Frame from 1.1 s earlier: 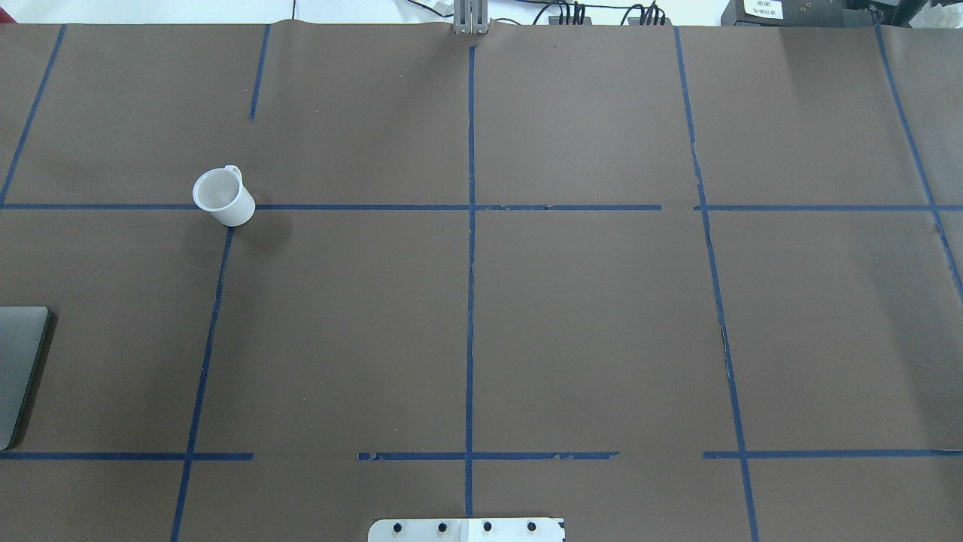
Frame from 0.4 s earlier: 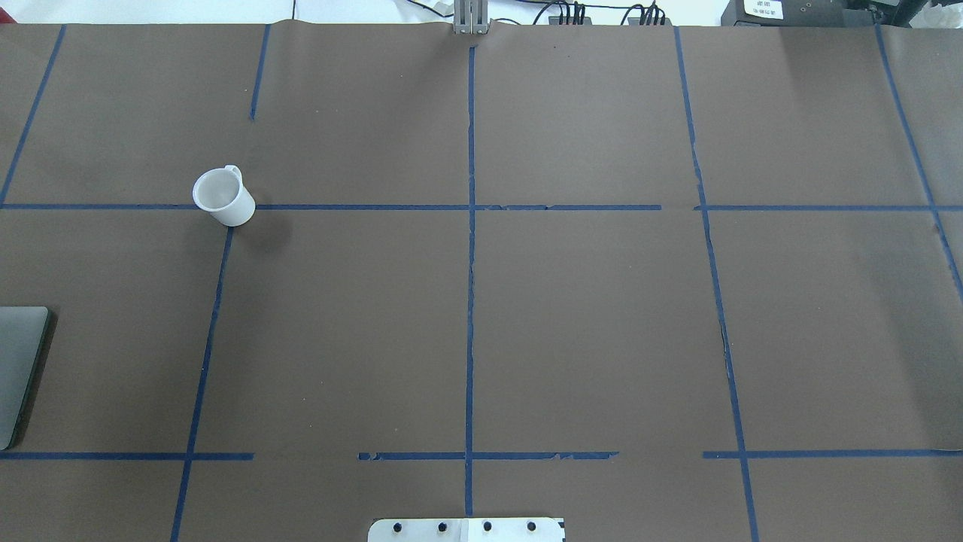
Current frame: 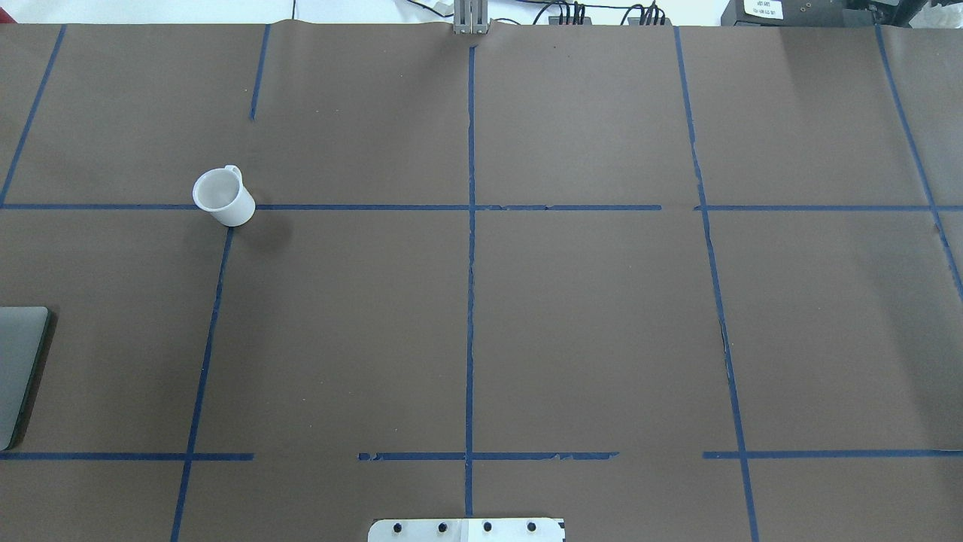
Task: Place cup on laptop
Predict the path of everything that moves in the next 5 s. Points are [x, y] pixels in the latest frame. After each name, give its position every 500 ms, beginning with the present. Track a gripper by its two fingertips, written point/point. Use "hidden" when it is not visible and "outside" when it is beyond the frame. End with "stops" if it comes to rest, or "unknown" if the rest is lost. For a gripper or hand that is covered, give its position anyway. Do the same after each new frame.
white cup: [224, 196] [224, 196] [224, 196] [224, 196] [225, 198] [205, 189] [146, 198] [69, 251] hidden hidden hidden
robot's left gripper: outside [38, 161]/[90, 163] [169, 156]/[221, 158] [201, 160]/[251, 160] [219, 183]/[265, 184] [235, 174]/[243, 175] [171, 170]/[179, 170] [33, 266]/[42, 268] outside outside outside

